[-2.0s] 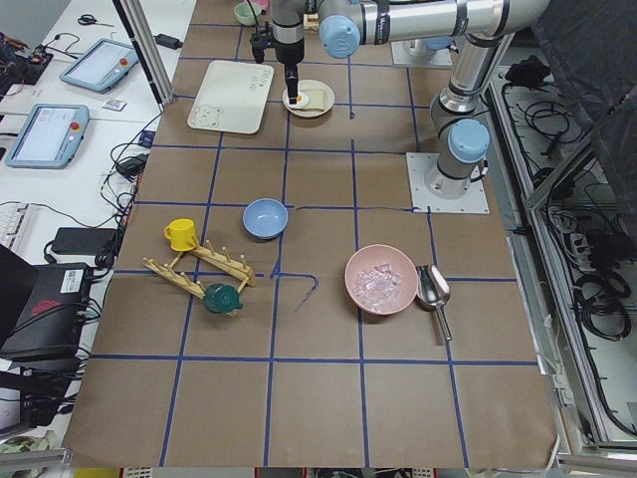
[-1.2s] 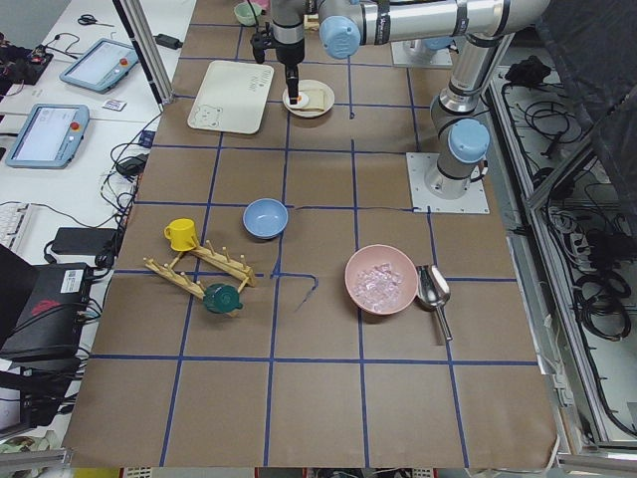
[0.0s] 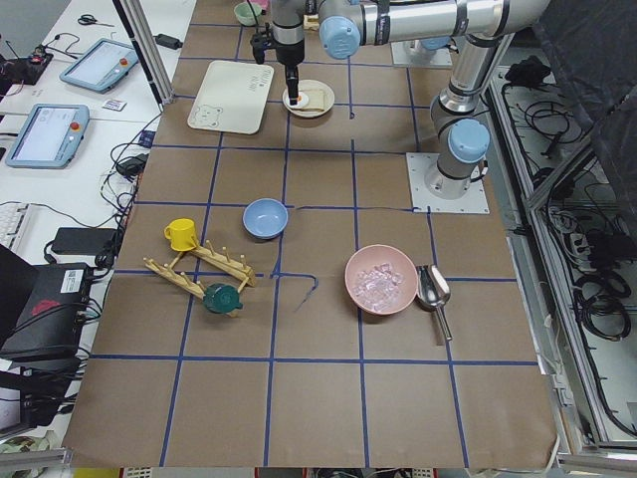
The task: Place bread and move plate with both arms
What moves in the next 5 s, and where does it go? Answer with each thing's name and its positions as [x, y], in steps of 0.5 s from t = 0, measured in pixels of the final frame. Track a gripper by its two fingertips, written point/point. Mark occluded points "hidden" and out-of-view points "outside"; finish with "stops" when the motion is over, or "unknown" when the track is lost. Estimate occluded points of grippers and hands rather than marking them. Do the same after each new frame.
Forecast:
robot's right gripper: outside outside outside [303, 9]/outside [318, 19]/[321, 5] [324, 18]/[326, 8] [321, 18]/[323, 11] [319, 20]/[321, 13] [320, 22]/[321, 15] stops

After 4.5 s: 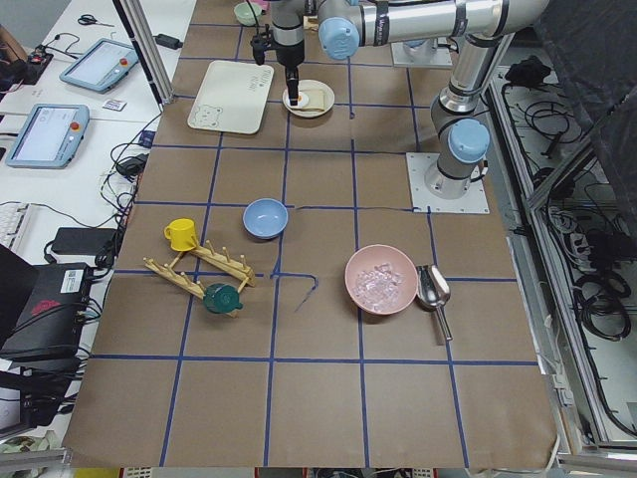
top bread slice: hidden hidden hidden hidden hidden hidden hidden hidden [304, 59] [304, 72] [304, 84]
robot's right gripper: [322, 22]/[322, 19] [322, 20]/[322, 18] [322, 19]/[322, 18] [320, 17]/[321, 17] [318, 13]/[318, 12] [313, 6]/[313, 6] outside [303, 17]/[303, 16] [302, 53]/[302, 53] [303, 69]/[303, 69] [305, 76]/[305, 76]

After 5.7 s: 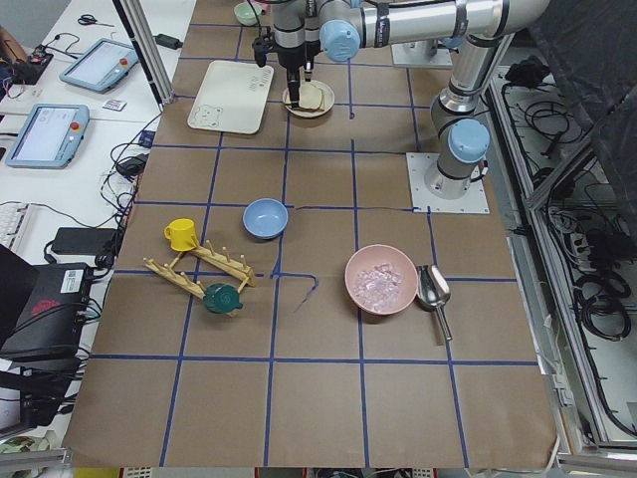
top bread slice: [307, 96] [307, 96] [307, 96] [308, 96] [308, 96] [308, 96] [308, 96] [308, 96] [304, 93] [297, 88] [293, 86]
round cream plate: [309, 99] [309, 99] [309, 99] [309, 99] [309, 99] [309, 99] [309, 99] [309, 99] [305, 97] [298, 92] [284, 90]
robot's left gripper: [296, 109]/[295, 88] [296, 109]/[294, 89] [295, 114]/[293, 94] [291, 121]/[289, 100] [289, 127]/[289, 107] [290, 123]/[293, 105] [297, 126]/[300, 114] [302, 127]/[304, 114] [303, 118]/[304, 112] [297, 111]/[297, 110] [280, 109]/[280, 108]
robot's right gripper: [307, 81]/[307, 78] [297, 68]/[297, 55] [282, 22]/[281, 8] outside outside stops

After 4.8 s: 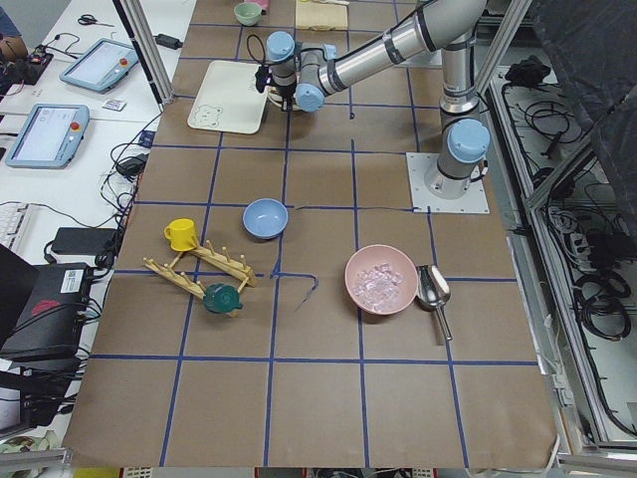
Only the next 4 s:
top bread slice: [293, 86] hidden hidden hidden [235, 90] stops
round cream plate: [294, 90] [272, 90] [251, 90] [237, 91] stops
robot's left gripper: [289, 110]/[289, 109] [265, 106]/[265, 106] [237, 110]/[237, 109] [233, 110]/[233, 110] [230, 111]/[231, 104] [226, 112]/[230, 91] [246, 97]/[247, 75] [277, 98]/[276, 76] [297, 99]/[295, 79]

